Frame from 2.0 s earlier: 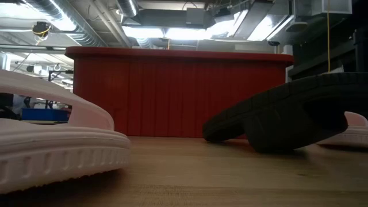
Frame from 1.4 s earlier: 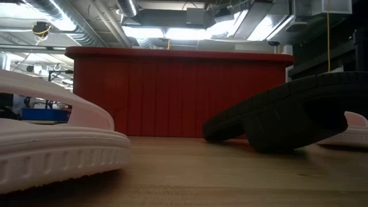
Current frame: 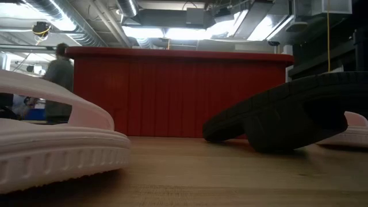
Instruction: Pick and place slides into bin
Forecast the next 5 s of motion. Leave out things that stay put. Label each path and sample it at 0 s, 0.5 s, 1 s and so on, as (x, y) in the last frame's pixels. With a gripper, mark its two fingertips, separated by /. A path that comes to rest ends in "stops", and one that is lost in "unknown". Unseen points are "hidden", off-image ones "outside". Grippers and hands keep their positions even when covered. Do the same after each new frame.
black slide sandal: (298, 108) (298, 108) (298, 108) (298, 108) (298, 108) (298, 108) (298, 108) (298, 108) (293, 106) (289, 101) (273, 74)
robot's right gripper: outside outside outside outside outside outside outside/(362, 34) outside/(357, 64) (359, 97)/(331, 67) (341, 78)/(333, 70) (328, 15)/(319, 13)

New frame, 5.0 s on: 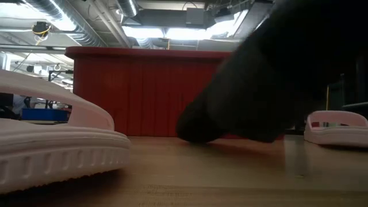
black slide sandal: (273, 74) (242, 51) (210, 28) (178, 5) (178, 3) (178, 2) (165, 3) (157, 5) (149, 3) (140, 0) hidden
robot's right gripper: (328, 15)/(319, 13) outside outside outside outside outside outside outside outside outside outside

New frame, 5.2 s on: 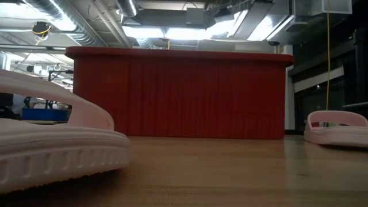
black slide sandal: hidden hidden hidden hidden hidden hidden (176, 7) (178, 18) (174, 36) (169, 47) hidden
robot's left gripper: outside outside outside outside outside outside outside (174, 3)/(174, 3) (172, 26)/(172, 26) (172, 60)/(172, 60) (172, 86)/(172, 86)
robot's right gripper: outside outside outside outside outside outside outside (216, 14)/(216, 14) (195, 1)/(195, 1) outside outside

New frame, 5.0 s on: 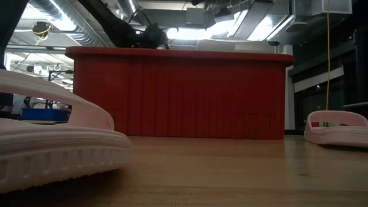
robot's left gripper: (172, 86)/(172, 86) (164, 98)/(164, 98) (162, 100)/(162, 100) (160, 102)/(160, 102) (158, 104)/(158, 104) (157, 104)/(157, 104) (158, 101)/(158, 101) (158, 101)/(158, 101) (160, 101)/(160, 103) (161, 100)/(162, 103) (156, 103)/(156, 107)

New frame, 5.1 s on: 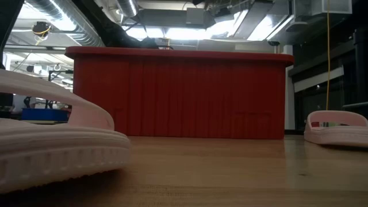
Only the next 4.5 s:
robot's left gripper: (156, 103)/(157, 107) (155, 80)/(155, 83) (151, 43)/(151, 44) (134, 22)/(133, 22) (123, 7)/(123, 7) (88, 16)/(88, 16) (80, 10)/(80, 10) (49, 29)/(46, 31) (44, 26)/(22, 37) (69, 47)/(50, 65)
robot's right gripper: outside (193, 0)/(193, 0) (193, 0)/(194, 0) (193, 0)/(194, 0) outside outside outside outside outside outside

